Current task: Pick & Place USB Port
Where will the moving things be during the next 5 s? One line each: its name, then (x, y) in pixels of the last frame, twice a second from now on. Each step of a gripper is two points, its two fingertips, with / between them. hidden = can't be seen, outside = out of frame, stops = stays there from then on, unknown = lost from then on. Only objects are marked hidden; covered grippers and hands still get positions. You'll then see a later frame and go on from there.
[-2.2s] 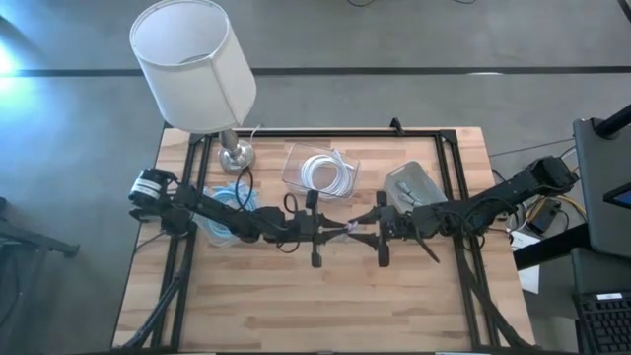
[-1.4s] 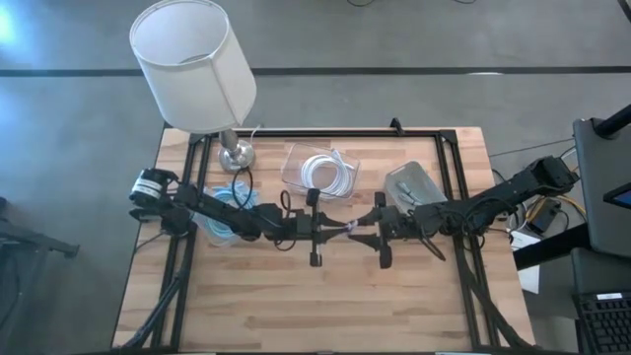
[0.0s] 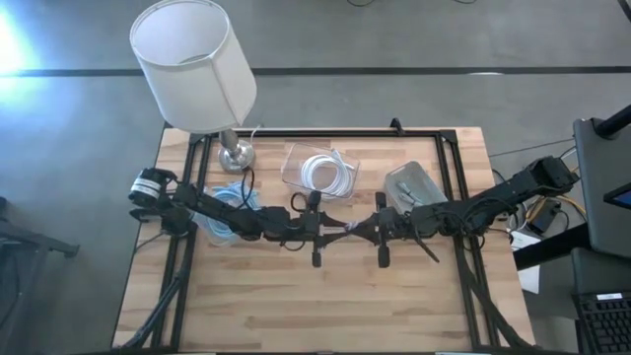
small silver USB adapter: (351, 227) (358, 216) (385, 202) (412, 187) (407, 194) (406, 196) hidden hidden (406, 196) stops
robot's left gripper: (349, 226)/(349, 231) (335, 224)/(336, 233) (326, 227)/(327, 235) (326, 227)/(328, 235) (327, 227)/(328, 234) (327, 224)/(329, 232) (307, 218)/(308, 226) (271, 204)/(272, 211) (255, 201)/(256, 208) (249, 195)/(251, 203) (247, 192)/(249, 199)
robot's right gripper: (348, 229)/(348, 229) (357, 220)/(357, 220) (398, 196)/(398, 196) (417, 194)/(417, 194) (413, 196)/(419, 194) (400, 196)/(408, 191) (389, 191)/(395, 187) (372, 205)/(376, 198) (378, 221)/(378, 213) (399, 214)/(398, 207) (406, 213)/(405, 206)

